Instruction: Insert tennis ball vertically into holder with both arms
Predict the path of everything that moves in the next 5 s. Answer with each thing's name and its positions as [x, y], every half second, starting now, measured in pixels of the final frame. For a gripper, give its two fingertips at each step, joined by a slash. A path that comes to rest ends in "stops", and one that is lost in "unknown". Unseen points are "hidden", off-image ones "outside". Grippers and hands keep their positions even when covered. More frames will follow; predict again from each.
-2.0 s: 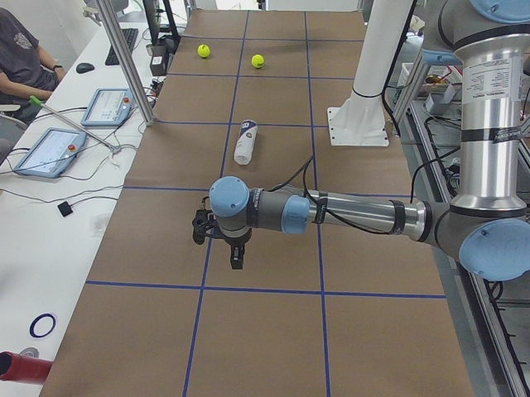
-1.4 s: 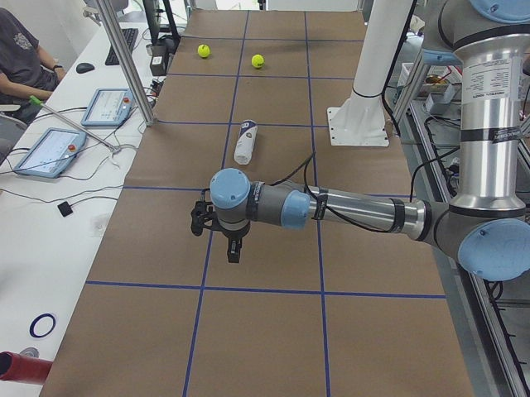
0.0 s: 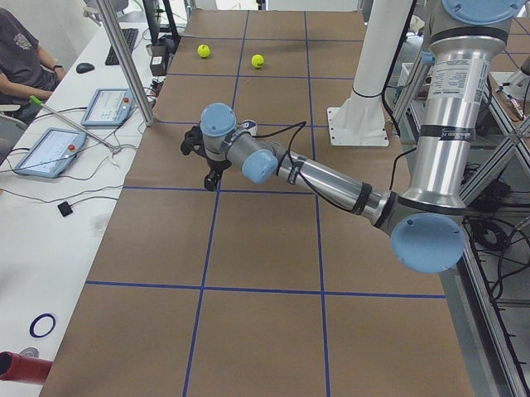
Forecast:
robot's left gripper: [215, 187]/[228, 165] [214, 152]/[230, 134] [216, 136]/[232, 121] [225, 120]/[243, 107] [223, 110]/[244, 103] [224, 106]/[245, 104] [229, 111]/[249, 111] [234, 114]/[253, 115] [239, 117]/[258, 118] [240, 120]/[259, 121] [240, 122]/[258, 124]

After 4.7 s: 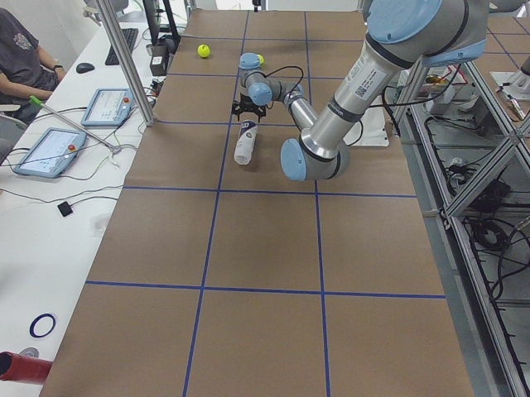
clear tennis ball can with white label: [246, 142] [246, 142] [246, 142] [246, 141] [247, 141] [247, 133] [246, 116] [247, 108] [247, 101] [243, 88] [247, 89]
robot's left gripper: [240, 121]/[259, 122] [240, 123]/[259, 125] [242, 125]/[260, 127] [242, 126]/[261, 128] [244, 127]/[261, 128] [245, 125]/[259, 126] [243, 103]/[258, 105] [241, 85]/[256, 85] [237, 78]/[252, 75] [233, 65]/[247, 60] [233, 64]/[248, 58]

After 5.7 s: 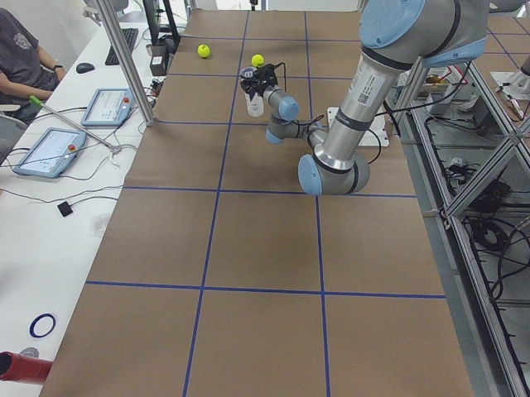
clear tennis ball can with white label: [253, 93] [253, 98] [253, 101] [253, 101] [255, 102] [257, 101] [258, 101] stops
robot's left gripper: [243, 76]/[257, 69] [244, 82]/[257, 74] [243, 86]/[257, 78] [245, 85]/[259, 78] [246, 87]/[260, 79] [247, 88]/[261, 80] [249, 87]/[263, 80] [253, 86]/[268, 80] [255, 87]/[270, 81] stops

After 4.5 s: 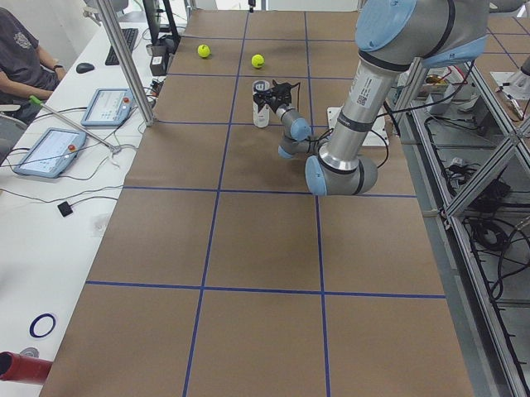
robot's right gripper: [255, 14]/[257, 9] [255, 16]/[257, 10] [256, 19]/[257, 13] [259, 26]/[259, 21] [262, 34]/[262, 28] [262, 39]/[262, 33] [261, 47]/[261, 40] [260, 56]/[258, 47] [261, 62]/[258, 53] [262, 64]/[260, 56] [258, 61]/[257, 55]

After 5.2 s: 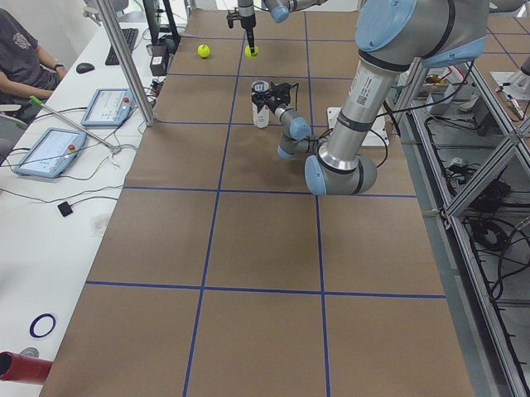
yellow tennis ball: [252, 51] [255, 60] [257, 67] [257, 72] [258, 76] hidden hidden hidden hidden hidden hidden
robot's right gripper: [255, 54]/[254, 48] [255, 60]/[257, 54] [258, 69]/[262, 64] [259, 74]/[262, 69] [260, 78]/[263, 72] [261, 79]/[264, 73] [260, 79]/[264, 70] [249, 70]/[251, 60] [224, 55]/[226, 45] [211, 52]/[214, 42] [206, 51]/[209, 40]

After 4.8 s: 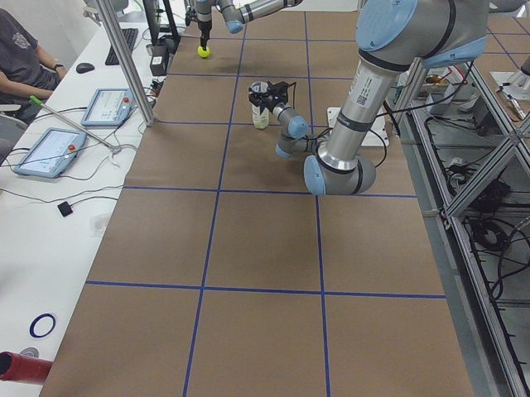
yellow tennis ball: [204, 51] [204, 51] [204, 51] [204, 51] [210, 51] [217, 51] [226, 53] [238, 58] [251, 64] [259, 70] [257, 76]
robot's right gripper: [207, 51]/[210, 40] [204, 52]/[208, 42] [206, 56]/[210, 46] [206, 56]/[211, 46] [205, 54]/[209, 48] [213, 57]/[217, 51] [230, 54]/[236, 49] [248, 58]/[254, 54] [257, 65]/[263, 62] [260, 72]/[267, 69] [257, 79]/[264, 76]

